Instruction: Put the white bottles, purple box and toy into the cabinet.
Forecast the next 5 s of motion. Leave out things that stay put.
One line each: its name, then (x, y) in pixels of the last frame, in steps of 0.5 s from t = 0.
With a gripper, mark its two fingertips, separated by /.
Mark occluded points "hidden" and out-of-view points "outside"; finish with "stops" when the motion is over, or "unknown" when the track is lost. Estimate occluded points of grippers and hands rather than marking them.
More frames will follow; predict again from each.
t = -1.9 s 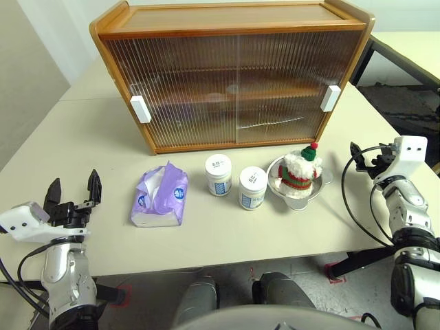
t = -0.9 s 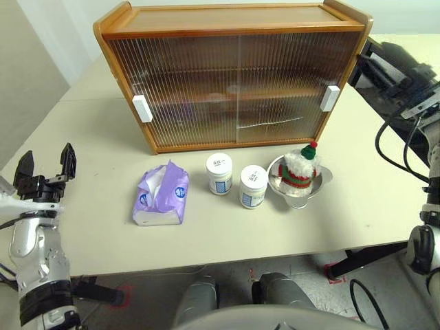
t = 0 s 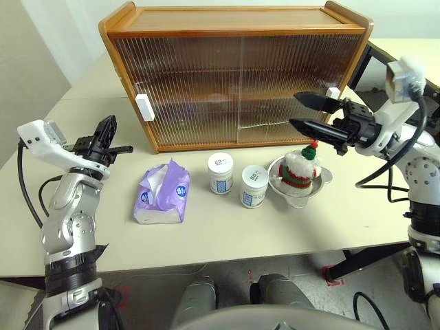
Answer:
ribbed glass sliding door: (188, 93) (192, 93) (197, 93) (235, 92) (274, 91) (277, 91) (281, 90) (287, 89) stops
left gripper: (109, 116)/(114, 115) (130, 108)/(135, 107) (143, 103)/(148, 102) (180, 92)/(185, 91) (217, 94)/(221, 94) (191, 104)/(201, 107) (166, 113)/(181, 119) (140, 137)/(162, 148) (142, 158)/(166, 168) (145, 179)/(169, 188) (144, 188)/(167, 195)
right gripper: (289, 120)/(294, 95) (283, 126)/(288, 100) (280, 129)/(285, 102) (280, 128)/(285, 102) (280, 125)/(287, 101) (278, 125)/(284, 101) (276, 125)/(281, 101) (274, 126)/(278, 101) (272, 126)/(276, 102) stops

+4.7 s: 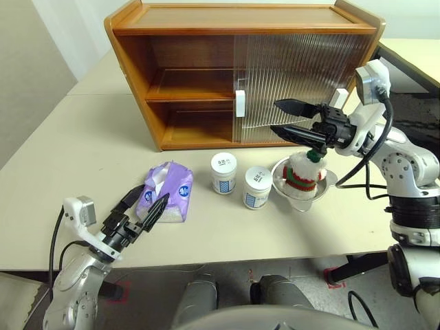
purple tissue pack: (165, 193) (164, 194) (164, 195) (165, 162) (169, 120) (173, 75) (188, 65) (193, 73) (194, 73) stops
left gripper: (145, 184)/(169, 193) (144, 191)/(166, 197) (143, 197)/(164, 200) (145, 166)/(157, 167) (146, 127)/(155, 126) (153, 82)/(159, 82) (170, 67)/(176, 67) (165, 50)/(188, 50) (173, 63)/(201, 67) (186, 81)/(199, 83) (195, 88)/(200, 89)

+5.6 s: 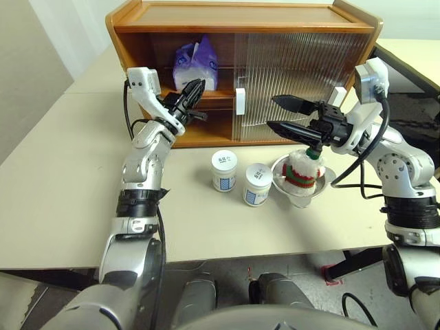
ribbed glass sliding door: (289, 87) (289, 87) (289, 87) (286, 86) (284, 86) (282, 86) (282, 86) (282, 86) (281, 86) (280, 86) (276, 86)
ribbed glass sliding door: (296, 87) (296, 87) (296, 87) (293, 86) (290, 86) (289, 86) (289, 86) (289, 86) (288, 86) (287, 86) (283, 85)
purple tissue pack: (195, 67) (194, 66) (193, 66) (192, 66) (191, 67) (190, 67) (190, 67) (190, 67) (189, 67) (188, 68) (186, 69)
white bottle with blue label: (224, 171) (224, 171) (223, 171) (222, 171) (221, 171) (220, 170) (210, 152) (202, 139) (196, 127) (191, 118) (192, 118)
left gripper: (200, 79)/(205, 80) (199, 117)/(211, 130) (196, 166)/(211, 190) (204, 161)/(220, 183) (212, 161)/(227, 181) (215, 165)/(228, 182) (205, 152)/(218, 165) (196, 139)/(211, 149) (188, 128)/(205, 133) (181, 119)/(201, 121) (177, 118)/(203, 120)

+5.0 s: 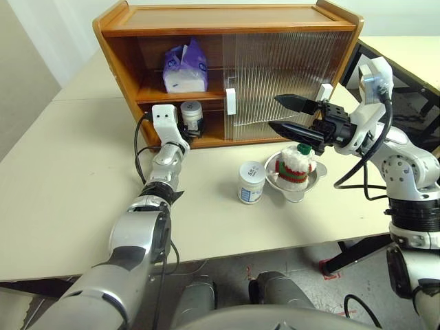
ribbed glass sliding door: (276, 86) (279, 86) (281, 86) (279, 86) (275, 85) (272, 85) (271, 85) (271, 85) (269, 85) (267, 85) (265, 85)
ribbed glass sliding door: (283, 85) (285, 86) (288, 86) (286, 85) (282, 85) (278, 85) (278, 85) (278, 85) (276, 84) (274, 84) (272, 84)
purple tissue pack: (186, 69) (188, 68) (191, 68) (189, 68) (185, 69) (181, 70) (181, 70) (181, 70) (179, 71) (176, 71) (174, 72)
white bottle with blue label: (192, 118) (195, 118) (197, 118) (195, 118) (201, 117) (209, 115) (211, 115) (212, 115) (210, 115) stops
left gripper: (177, 118)/(203, 120) (175, 124)/(196, 125) (175, 128)/(185, 128) (177, 122)/(182, 122) (186, 121)/(190, 120) (195, 120)/(200, 119) (197, 134)/(207, 142) (197, 152)/(214, 170) (215, 168)/(228, 189) (228, 170)/(239, 192) (241, 173)/(250, 195)

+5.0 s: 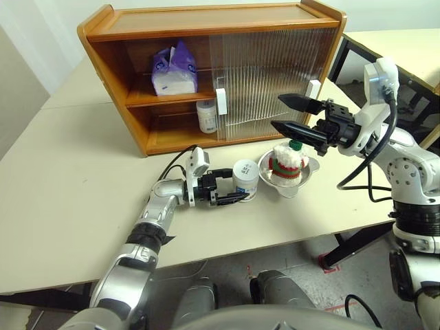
ribbed glass sliding door: (265, 85) (266, 85) (267, 85) (267, 85) (267, 85) (268, 85) (271, 85) (269, 85) (264, 86) (246, 88) (219, 91)
purple tissue pack: (174, 72) (176, 71) (177, 71) (178, 71) (178, 72) (180, 71) (184, 71) (181, 72) (177, 73) (174, 74) (170, 76)
white bottle with blue label: (245, 181) (210, 148) (181, 124) (172, 122) (173, 121) (177, 122) (184, 121) (182, 122) (180, 123) (177, 124) (174, 126)
left gripper: (241, 173)/(250, 195) (204, 145)/(219, 157) (173, 124)/(193, 128) (165, 124)/(184, 126) (162, 123)/(186, 125) (173, 123)/(199, 127) (203, 122)/(224, 132) (243, 110)/(254, 113) (237, 100)/(242, 99) (211, 101)/(215, 100) (186, 106)/(191, 105)

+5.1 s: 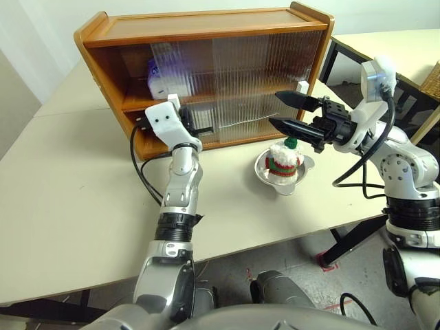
ribbed glass sliding door: (214, 92) (183, 95) (183, 94) (181, 94) (178, 94) stops
ribbed glass sliding door: (264, 87) (273, 87) (282, 87) (280, 87) (278, 86) (276, 86) (263, 86) (235, 88) (210, 89) (202, 90) (194, 91)
purple tissue pack: (170, 76) (178, 74) (187, 71) (183, 71) (181, 72) stops
white bottle with blue label: (202, 119) (209, 117) (217, 116) (214, 115) (212, 115) stops
white bottle with blue label: (174, 126) (181, 124) (188, 121) (185, 122) (183, 122) stops
left gripper: (181, 107)/(186, 107) (150, 110)/(155, 109) (187, 99)/(198, 100) (188, 101)/(206, 115) (176, 112)/(192, 133) (172, 117)/(187, 139) (171, 114)/(186, 138) (169, 112)/(186, 136) (168, 111)/(185, 134) (171, 109)/(188, 133) (173, 107)/(190, 131)
right gripper: (268, 120)/(274, 93) (266, 120)/(272, 94) (264, 120)/(270, 94) (266, 120)/(272, 94) (294, 110)/(301, 98) (321, 96)/(325, 92) (313, 92)/(314, 88) (285, 94)/(287, 89) (260, 96)/(261, 91) (271, 101)/(275, 95) (282, 106)/(289, 98)

